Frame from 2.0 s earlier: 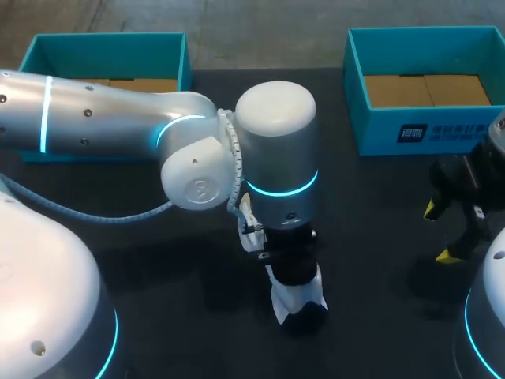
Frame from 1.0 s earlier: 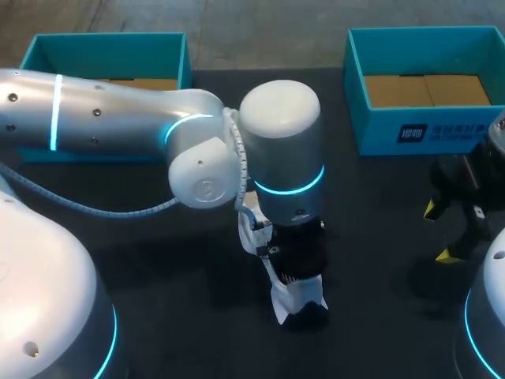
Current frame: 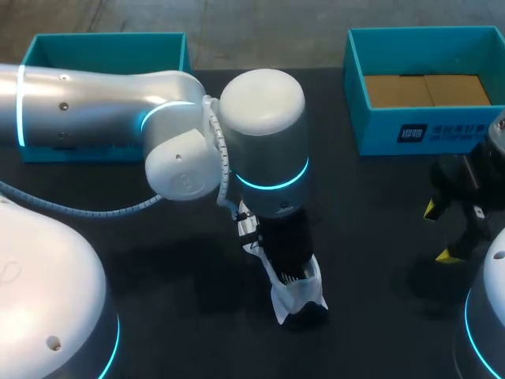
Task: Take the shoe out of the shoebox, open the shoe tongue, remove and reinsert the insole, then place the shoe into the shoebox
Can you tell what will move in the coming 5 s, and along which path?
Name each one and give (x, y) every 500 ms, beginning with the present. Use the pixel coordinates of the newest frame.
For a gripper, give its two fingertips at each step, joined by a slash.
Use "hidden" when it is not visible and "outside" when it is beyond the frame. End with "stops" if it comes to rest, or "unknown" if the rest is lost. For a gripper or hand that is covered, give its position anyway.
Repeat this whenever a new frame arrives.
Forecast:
robot's left gripper: (289, 255)/(278, 259) (293, 255)/(268, 264) (298, 245)/(259, 262) (300, 249)/(258, 265) (297, 242)/(255, 258) (298, 231)/(256, 245) (300, 208)/(257, 223) (281, 206)/(255, 213) (269, 225)/(263, 227) (269, 249)/(263, 250) (274, 241)/(265, 243)

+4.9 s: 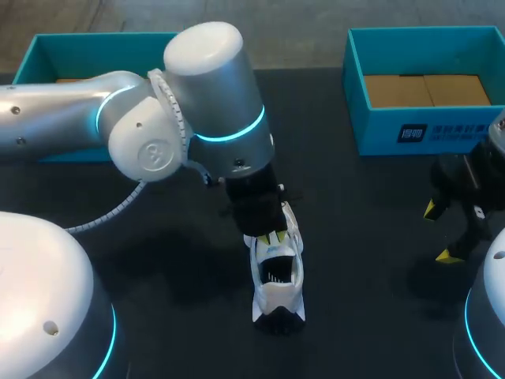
robot's left gripper: (278, 238)/(269, 240) (282, 241)/(271, 243) (290, 221)/(246, 234) (293, 225)/(247, 242) (293, 232)/(259, 263) (289, 243)/(276, 282) (282, 267)/(280, 309) (281, 280)/(280, 319) (282, 292)/(283, 331) (283, 305)/(284, 327) (280, 313)/(280, 321)

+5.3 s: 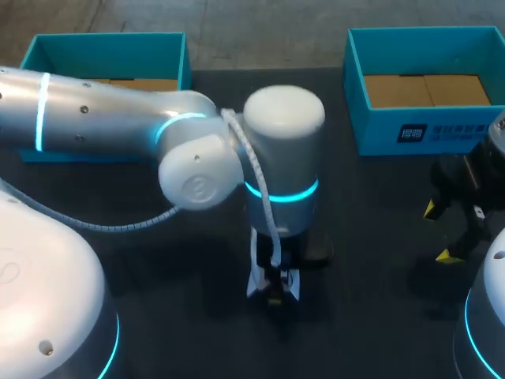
white and beige sneaker: (273, 243) (248, 197) (220, 144) (213, 112) (214, 105) (191, 86) (155, 51) (113, 33) (91, 13) (88, 8) (77, 2)
robot's left gripper: (275, 293)/(275, 300) (250, 243)/(250, 250) (226, 192)/(226, 199) (221, 161)/(222, 168) (222, 160)/(223, 167) (212, 139)/(215, 145) (164, 94)/(166, 100) (115, 66)/(116, 71) (87, 41)/(88, 45) (84, 40)/(83, 44) (41, 27)/(36, 31)

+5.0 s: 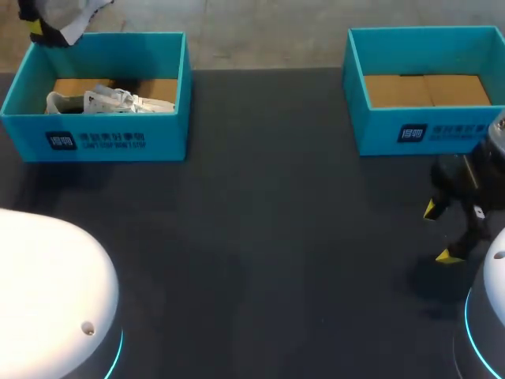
white and beige sneaker: (77, 2) (85, 9) (89, 16) (85, 27) (84, 39) (86, 32) (91, 30) (98, 39) (103, 51) (107, 57) (110, 63)
robot's left gripper: (41, 27)/(36, 31) (28, 26)/(21, 28) (27, 28)/(19, 30) (18, 33)/(10, 33) (18, 38)/(10, 38) (21, 33)/(13, 32) (31, 32)/(23, 32) (42, 45)/(35, 44) (46, 55)/(39, 54) (50, 62)/(43, 61) (53, 65)/(46, 65)

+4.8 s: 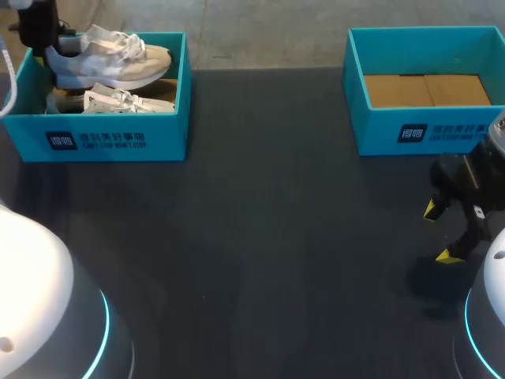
white and beige sneaker: (109, 61) (112, 66) (116, 71) (118, 75) (119, 78) stops
robot's left gripper: (53, 64)/(46, 63) (59, 70)/(52, 69) (62, 75)/(56, 74) (66, 79)/(60, 79) (75, 78)/(55, 77) (80, 68)/(46, 68) (74, 50)/(39, 51) (65, 50)/(28, 50) (61, 67)/(22, 67) (54, 92)/(15, 91) (59, 103)/(20, 103)

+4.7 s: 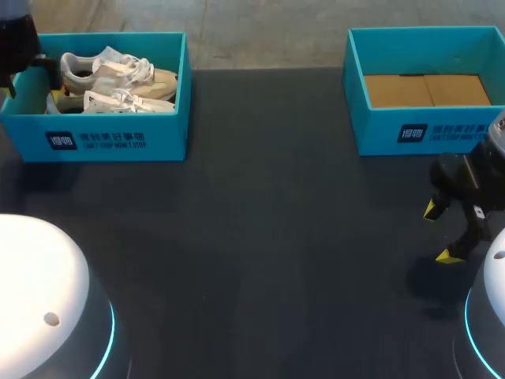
white sneaker with black logo: (111, 110) (111, 110) (111, 110) (111, 110) (111, 110) (113, 110) (112, 110) (109, 106) (105, 98) (99, 83) (95, 73)
robot's left gripper: (54, 99)/(15, 97) (62, 104)/(24, 103) (67, 109)/(30, 108) (69, 118)/(37, 116) (68, 122)/(44, 120) (57, 124)/(50, 123) (55, 123)/(49, 122) (50, 115)/(44, 115) (49, 109)/(42, 109) (42, 92)/(35, 92) (34, 75)/(27, 75)

